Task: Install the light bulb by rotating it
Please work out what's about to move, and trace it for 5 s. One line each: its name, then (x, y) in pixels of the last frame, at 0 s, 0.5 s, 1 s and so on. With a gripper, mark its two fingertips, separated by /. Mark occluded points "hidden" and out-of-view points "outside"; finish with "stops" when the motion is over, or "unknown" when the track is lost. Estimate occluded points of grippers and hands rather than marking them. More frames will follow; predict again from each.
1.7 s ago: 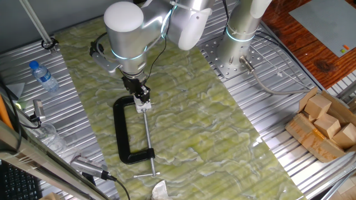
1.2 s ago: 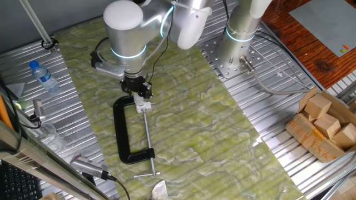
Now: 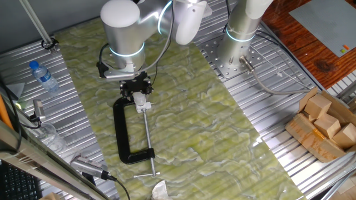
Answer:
black two-finger gripper: (146, 94)/(132, 96) (147, 95)/(131, 96) (147, 95)/(130, 96) (146, 97)/(131, 94) (145, 99)/(131, 92) (144, 100)/(133, 92) (142, 101)/(135, 92) (141, 102)/(136, 92) (142, 101)/(135, 92) (144, 99)/(133, 93) (145, 96)/(132, 94)

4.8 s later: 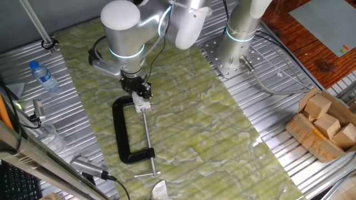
black two-finger gripper: (145, 97)/(132, 93) (145, 94)/(131, 94) (145, 93)/(132, 96) (145, 93)/(132, 96) (146, 93)/(131, 96) (146, 94)/(131, 95) (146, 95)/(131, 94) (146, 96)/(130, 94) (146, 97)/(130, 93) (146, 96)/(131, 90) (146, 94)/(131, 86)

